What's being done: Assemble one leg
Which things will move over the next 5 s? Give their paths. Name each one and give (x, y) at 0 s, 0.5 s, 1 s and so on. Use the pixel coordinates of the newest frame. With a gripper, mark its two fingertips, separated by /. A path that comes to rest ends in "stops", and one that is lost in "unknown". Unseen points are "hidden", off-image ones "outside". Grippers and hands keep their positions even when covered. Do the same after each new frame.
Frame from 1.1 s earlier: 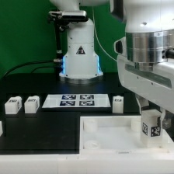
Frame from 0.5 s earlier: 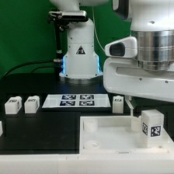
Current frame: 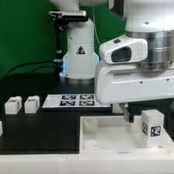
white table leg with tags: (152, 129) (152, 129) (151, 129) (152, 128) (152, 129) (152, 129) (152, 129) (152, 129) (153, 129) (144, 129) (133, 128)
white square tabletop: (124, 136) (124, 136) (124, 136) (124, 135) (124, 136) (123, 136) (123, 136) (123, 136) (123, 136) (117, 135) (107, 133)
robot gripper: (132, 122)/(172, 119) (138, 122)/(167, 120) (141, 119)/(162, 121) (145, 116)/(159, 123) (146, 114)/(160, 126) (139, 116)/(168, 128) (133, 122)/(172, 124) (136, 125)/(171, 123) (143, 125)/(164, 124) (134, 122)/(155, 125) (121, 120)/(142, 128)

